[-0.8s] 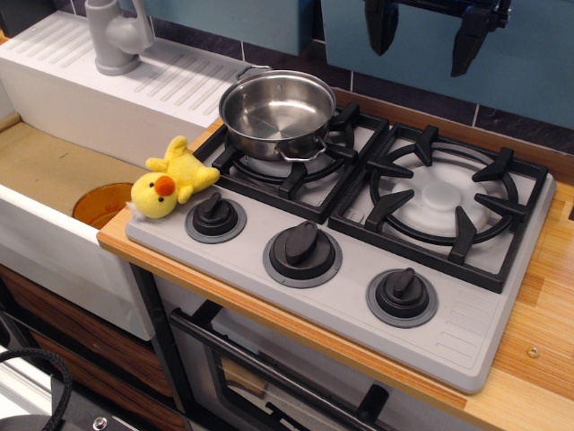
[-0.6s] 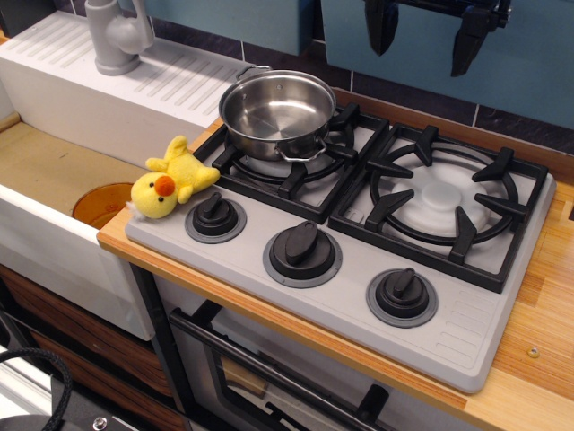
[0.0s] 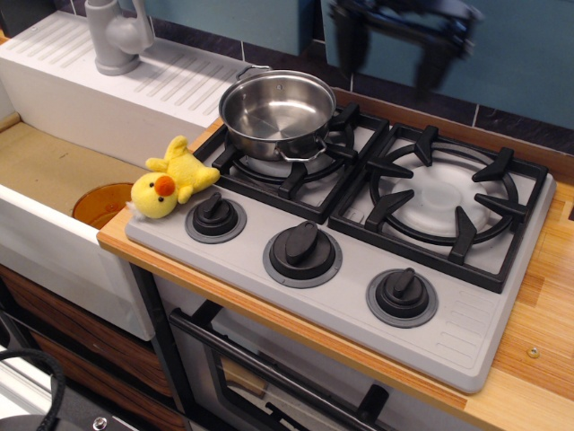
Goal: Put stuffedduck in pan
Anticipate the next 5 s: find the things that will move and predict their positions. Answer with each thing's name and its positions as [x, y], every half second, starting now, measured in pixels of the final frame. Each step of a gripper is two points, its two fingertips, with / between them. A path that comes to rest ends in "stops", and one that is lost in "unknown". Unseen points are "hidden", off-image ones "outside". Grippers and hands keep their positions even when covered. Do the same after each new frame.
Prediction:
yellow stuffed duck: [173, 181] [173, 181] [173, 181] [173, 181] [172, 180] [165, 177] [158, 175] [156, 161] [181, 84] [239, 42] [254, 56]
black robot gripper: [349, 75]/[423, 93] [276, 46]/[339, 70] [215, 67]/[274, 97] [180, 114]/[235, 148] [158, 154]/[211, 189] [145, 166]/[194, 198] [143, 172]/[183, 200] [148, 159]/[176, 181] [172, 84]/[203, 108] [230, 41]/[259, 65] [253, 34]/[290, 64]

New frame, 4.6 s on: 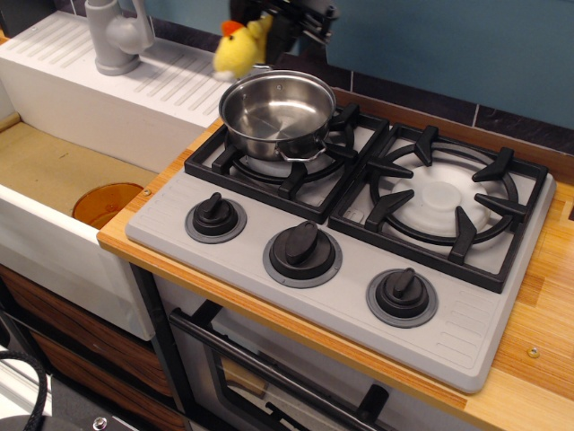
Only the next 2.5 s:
yellow stuffed duck: [250, 40] [254, 60] [259, 79] [262, 94] stops
black robot gripper: [242, 39]/[270, 63] [255, 33]/[295, 64] [268, 28]/[319, 65] [284, 25]/[344, 66] [311, 34]/[371, 70] [330, 39]/[395, 79]

